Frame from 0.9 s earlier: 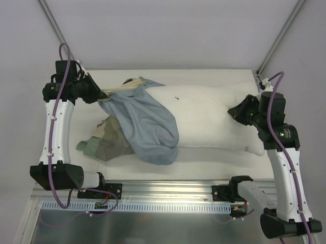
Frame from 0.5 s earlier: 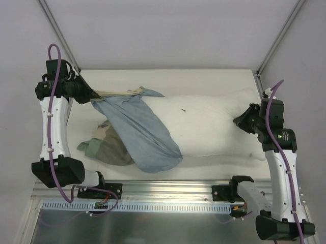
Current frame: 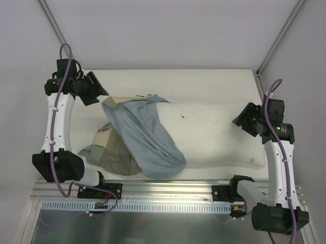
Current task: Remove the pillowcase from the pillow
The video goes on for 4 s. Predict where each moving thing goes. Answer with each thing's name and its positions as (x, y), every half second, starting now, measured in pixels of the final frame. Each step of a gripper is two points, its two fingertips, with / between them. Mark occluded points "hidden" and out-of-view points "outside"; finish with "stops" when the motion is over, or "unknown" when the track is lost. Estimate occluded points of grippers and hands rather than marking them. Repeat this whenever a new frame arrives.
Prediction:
white pillow: (204, 134) (204, 133) (204, 131) (205, 130) (213, 135) (213, 127) (234, 118) (226, 118) (222, 118)
blue patchwork pillowcase: (133, 140) (136, 142) (137, 142) (133, 131) (129, 125) (109, 108) (99, 110) (102, 120) (103, 125)
robot's left gripper: (99, 100)/(108, 94) (134, 113)/(152, 112) (142, 150)/(161, 155) (137, 148)/(138, 148) (107, 124)/(108, 124) (77, 88)/(78, 88) (68, 99)/(87, 89) (86, 97)/(106, 89) (96, 97)/(114, 92)
robot's right gripper: (233, 121)/(242, 127) (207, 121)/(227, 121) (186, 135)/(204, 130) (202, 120)/(202, 120) (225, 120)/(225, 120) (243, 119)/(243, 119) (225, 88)/(233, 91) (218, 82)/(237, 88) (224, 100)/(243, 105)

